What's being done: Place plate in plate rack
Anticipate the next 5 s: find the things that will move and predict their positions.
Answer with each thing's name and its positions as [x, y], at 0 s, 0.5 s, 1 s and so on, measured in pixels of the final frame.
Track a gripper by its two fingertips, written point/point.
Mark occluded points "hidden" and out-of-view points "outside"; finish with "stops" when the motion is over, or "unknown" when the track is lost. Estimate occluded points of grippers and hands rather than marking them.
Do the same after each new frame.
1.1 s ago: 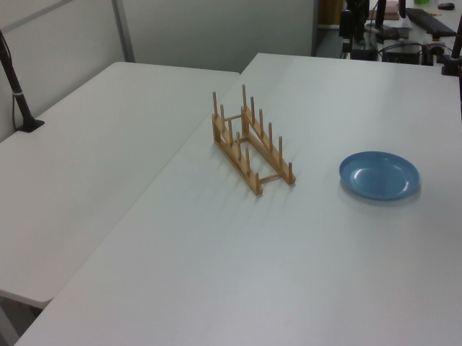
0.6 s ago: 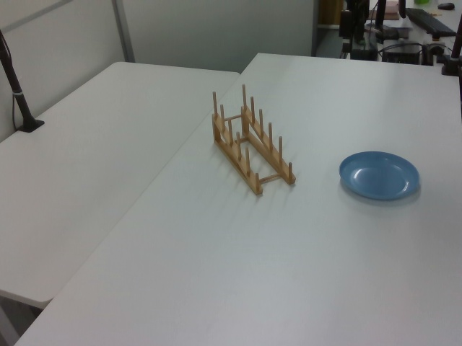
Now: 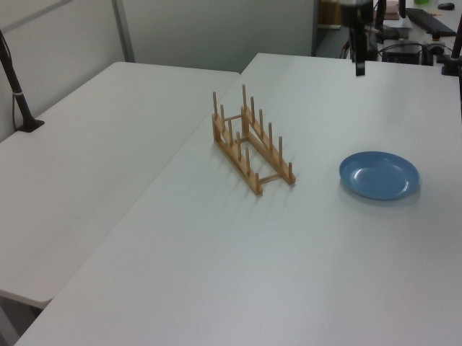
blue plate: [379, 175] [379, 175] [378, 174] [372, 165] [341, 123] [299, 88] [262, 68] [251, 76] [249, 92] [253, 115] [253, 115]
gripper: [356, 58]/[358, 71] [361, 111]/[371, 123] [361, 151]/[366, 156] [358, 145]/[358, 145] [338, 97]/[338, 98] [301, 57]/[300, 58] [285, 40]/[284, 41] [275, 47]/[275, 48] [272, 63]/[271, 64] [274, 76]/[268, 86] [279, 57]/[260, 81]

